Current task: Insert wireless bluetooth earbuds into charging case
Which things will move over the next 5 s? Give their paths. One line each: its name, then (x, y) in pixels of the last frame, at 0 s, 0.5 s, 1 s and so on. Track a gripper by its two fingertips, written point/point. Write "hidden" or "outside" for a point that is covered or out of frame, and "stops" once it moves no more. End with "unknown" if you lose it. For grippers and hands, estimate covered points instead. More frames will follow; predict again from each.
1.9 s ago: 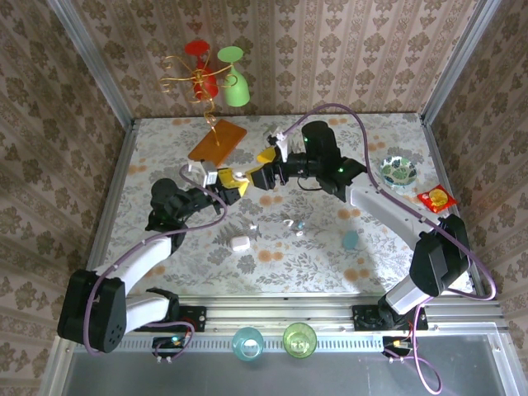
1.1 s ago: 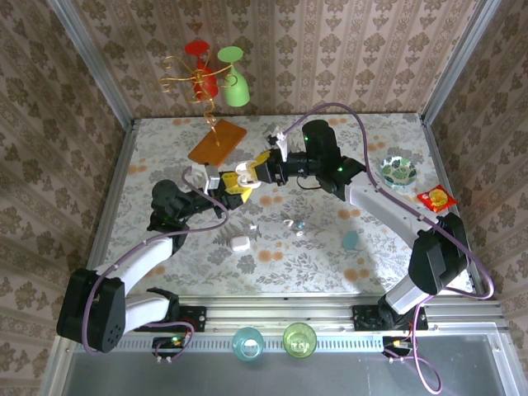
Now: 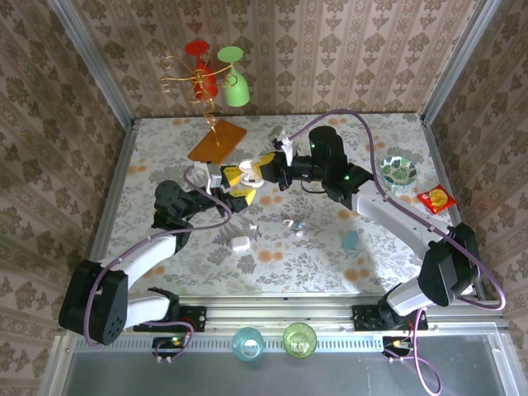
white oval charging case: (251, 173) (251, 173) (251, 172) (239, 163) (228, 157) (216, 151) (205, 145) stops
robot's left gripper: (250, 173)/(255, 190) (252, 176)/(255, 185) (251, 176)/(254, 184) (238, 167)/(242, 176) (229, 163)/(234, 171) (213, 155)/(219, 161) (204, 150)/(211, 156) stops
robot's right gripper: (255, 165)/(256, 164) (255, 165)/(255, 164) (254, 169)/(260, 157) (269, 185)/(280, 170) (263, 210)/(276, 201) (248, 221)/(257, 212) (245, 225)/(252, 218) (247, 226)/(252, 220) stops

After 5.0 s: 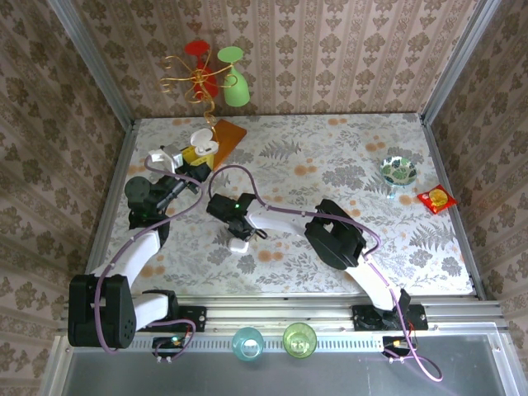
white oval charging case: (204, 143) (216, 148) (233, 159) (236, 163) (238, 166) stops
small white earbud: hidden hidden (250, 175) (246, 172) (242, 169) (240, 169) (240, 169) (239, 170) (243, 173) (243, 174) hidden
robot's left gripper: (204, 148)/(211, 153) (216, 152)/(222, 158) (233, 163)/(237, 171) (238, 169)/(241, 177) (239, 171)/(242, 180) (239, 171)/(243, 180) (239, 171)/(242, 179) (239, 170)/(242, 178) (240, 170)/(243, 179) (240, 171)/(243, 180) (237, 168)/(241, 176)
robot's right gripper: (249, 225)/(252, 222) (263, 198)/(266, 196) (252, 173)/(255, 173) (244, 164)/(246, 163) (246, 163)/(247, 162) (245, 164)/(247, 163) (246, 164)/(248, 163) (244, 164)/(251, 162) (242, 156)/(258, 151) (242, 152)/(258, 152) (249, 159)/(260, 166)

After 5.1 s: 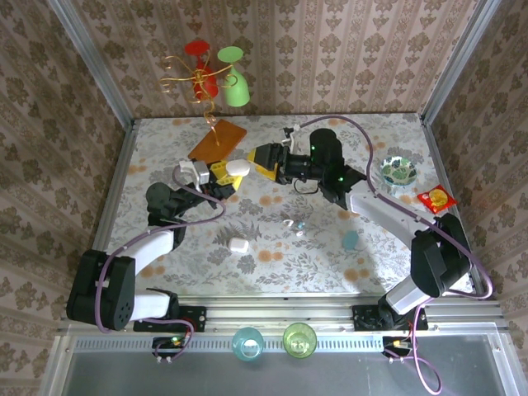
white oval charging case: (238, 168) (237, 166) (236, 166) (251, 169) (267, 172) (279, 175) stops
white rectangular charging case: (238, 245) (238, 245) (238, 245) (238, 245) (238, 245) (238, 245) (238, 245) (238, 245) (242, 240) (251, 226) (260, 212)
robot's left gripper: (236, 166)/(240, 175) (236, 163)/(241, 172) (235, 162)/(242, 174) (230, 164)/(247, 188) (232, 179)/(251, 200) (228, 178)/(249, 197) (210, 184)/(233, 190) (193, 187)/(216, 184) (193, 191)/(216, 187) (193, 192)/(216, 188) (203, 188)/(224, 186)
robot's right gripper: (249, 157)/(257, 166) (241, 161)/(243, 170) (238, 163)/(239, 168) (269, 161)/(272, 165) (272, 166)/(277, 170) (277, 170)/(288, 176) (283, 189)/(302, 187) (248, 249)/(254, 226) (241, 253)/(243, 233) (241, 247)/(242, 237) (257, 225)/(259, 214)

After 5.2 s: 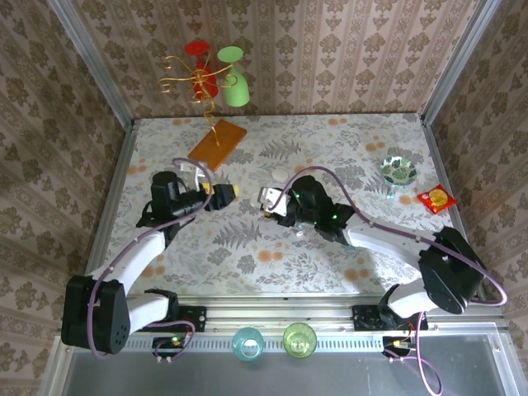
white rectangular charging case: (264, 206) (270, 207) (270, 206) (269, 205) (268, 204) (268, 206) (270, 210) (269, 212) (265, 216) stops
robot's left gripper: (223, 185)/(238, 186) (255, 197)/(259, 200) (260, 201)/(263, 204) (263, 200)/(263, 201) (265, 206)/(266, 209) (265, 207)/(266, 210) (271, 212)/(272, 216) (266, 216)/(267, 220) (261, 219)/(262, 223) stops
robot's right gripper: (265, 207)/(268, 196) (268, 205)/(271, 194) (268, 205)/(270, 194) (268, 208)/(272, 187) (271, 207)/(279, 181) (272, 204)/(283, 181) (275, 190)/(290, 169) (300, 188)/(320, 184) (307, 218)/(317, 221) (301, 232)/(308, 234) (295, 228)/(302, 231)

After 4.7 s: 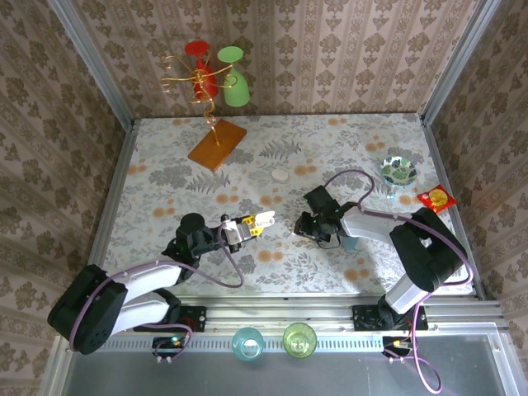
robot's right gripper: (297, 230)/(304, 233) (292, 228)/(299, 230) (286, 227)/(294, 229) (281, 221)/(296, 222) (277, 227)/(295, 226) (279, 231)/(293, 230) (281, 234)/(292, 233) (282, 234)/(291, 233) (284, 234)/(292, 233) (285, 230)/(293, 229) (284, 223)/(295, 222)

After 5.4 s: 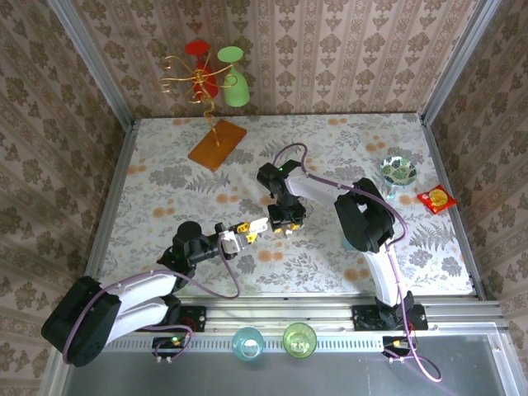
white rectangular charging case: (258, 225) (258, 224) (258, 224) (258, 224) (258, 224) (258, 224) (257, 213) (257, 200) (259, 194) (258, 193) hidden
white stemmed earbud: (288, 232) (288, 231) (288, 231) (288, 230) (288, 230) (289, 231) (289, 219) (288, 210) hidden hidden hidden
robot's left gripper: (254, 228)/(256, 231) (254, 227)/(255, 230) (254, 227)/(255, 230) (254, 227)/(255, 230) (254, 227)/(255, 231) (254, 227)/(255, 230) (254, 222)/(255, 225) (256, 205)/(258, 207) (259, 197)/(261, 199) (259, 194)/(261, 197) (258, 192)/(260, 194)
robot's right gripper: (279, 229)/(291, 227) (282, 233)/(294, 229) (283, 234)/(294, 231) (283, 232)/(294, 228) (285, 232)/(293, 228) (286, 232)/(293, 229) (285, 217)/(293, 215) (280, 192)/(288, 191) (265, 184)/(273, 183) (254, 184)/(261, 182) (253, 184)/(260, 182)

